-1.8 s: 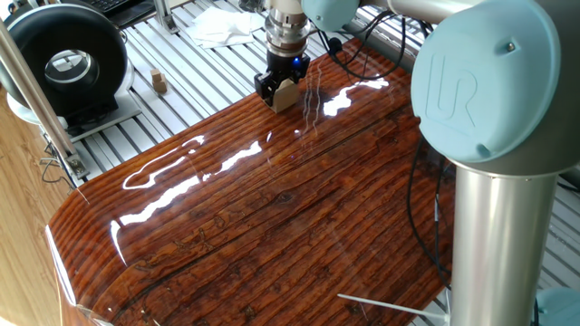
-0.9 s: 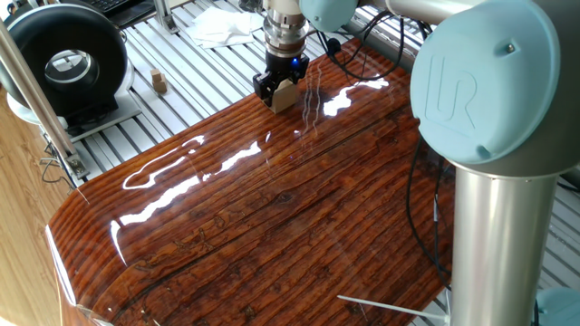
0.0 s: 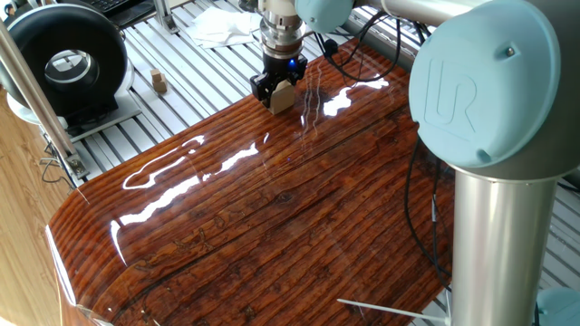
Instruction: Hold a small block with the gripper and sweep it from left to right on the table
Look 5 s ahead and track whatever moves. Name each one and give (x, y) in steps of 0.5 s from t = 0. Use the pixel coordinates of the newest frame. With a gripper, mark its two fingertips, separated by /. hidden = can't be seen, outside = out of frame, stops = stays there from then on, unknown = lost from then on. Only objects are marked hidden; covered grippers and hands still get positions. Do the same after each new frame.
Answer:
gripper: (278, 101)/(278, 101) (277, 101)/(277, 101) (276, 102)/(277, 102) (275, 102)/(276, 102) (274, 104)/(274, 103) (272, 104)/(273, 104) (271, 105)/(272, 105) (270, 105)/(270, 105) (268, 106)/(269, 106) stops

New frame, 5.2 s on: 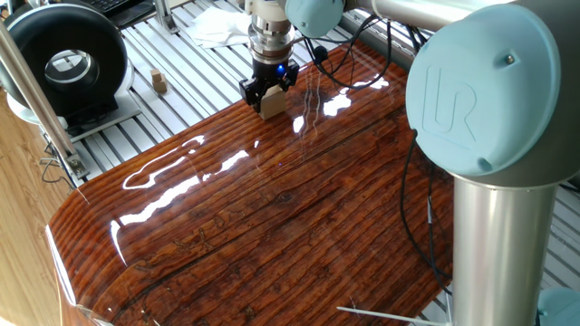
small wooden block: (272, 102) (268, 104) (268, 104) (267, 104) (265, 106) (263, 107) (261, 108) (259, 109) (256, 110) (251, 112) (248, 113)
gripper: (265, 108)/(265, 108) (264, 109)/(264, 109) (263, 109)/(263, 109) (262, 110)/(263, 109) (261, 110)/(261, 110) (258, 111)/(259, 111) (257, 112)/(258, 112) (256, 112)/(256, 112) (254, 113)/(254, 113) (250, 115)/(250, 115) (247, 117)/(247, 116)

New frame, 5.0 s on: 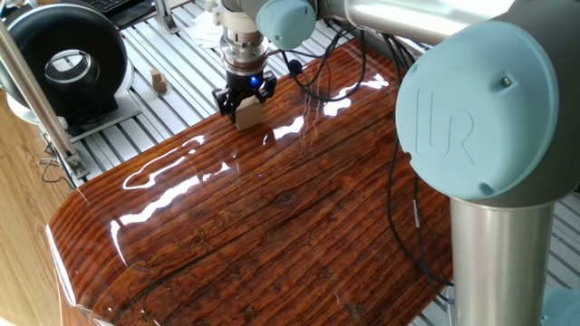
small wooden block: (248, 113) (245, 114) (242, 116) stops
gripper: (246, 117)/(246, 117) (244, 118)/(245, 117) (241, 119)/(241, 119) (237, 120)/(237, 120) (235, 121)/(235, 121) (233, 122)/(233, 122) (234, 122)/(234, 122) (231, 122)/(232, 122) (237, 118)/(238, 118) stops

